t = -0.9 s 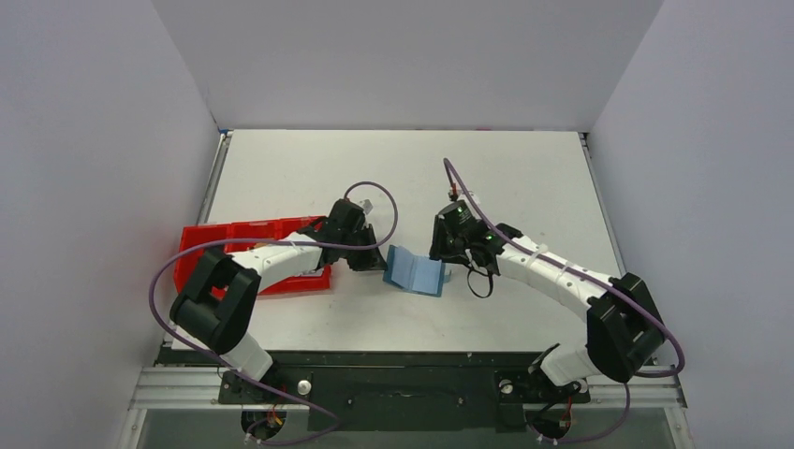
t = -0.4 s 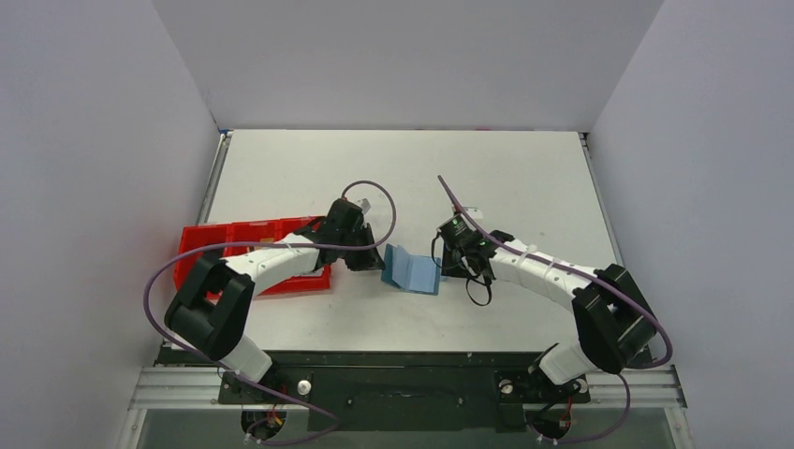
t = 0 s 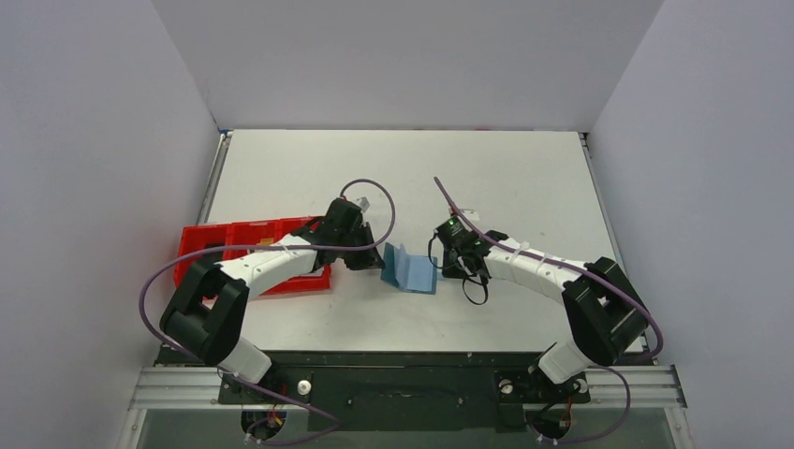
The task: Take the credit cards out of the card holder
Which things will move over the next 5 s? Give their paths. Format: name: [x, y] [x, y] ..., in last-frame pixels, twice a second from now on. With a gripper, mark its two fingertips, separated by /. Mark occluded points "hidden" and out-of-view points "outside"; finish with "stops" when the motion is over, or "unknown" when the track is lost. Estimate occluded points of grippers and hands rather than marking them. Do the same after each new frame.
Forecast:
robot's left gripper: [384, 264]/[384, 264] [395, 265]/[395, 265] [407, 267]/[412, 267] [411, 269]/[423, 268] [418, 269]/[429, 266] [419, 271]/[433, 265] [414, 270]/[428, 263] [409, 260]/[421, 252] [389, 254]/[405, 248] [376, 260]/[393, 255] [376, 263]/[393, 259]
robot's right gripper: [448, 273]/[448, 273] [443, 269]/[443, 269] [440, 268]/[440, 268] [440, 268]/[440, 268] [440, 268]/[440, 268] [436, 269]/[436, 269] [425, 270]/[425, 270] [417, 266]/[419, 267] [413, 265]/[419, 266] stops

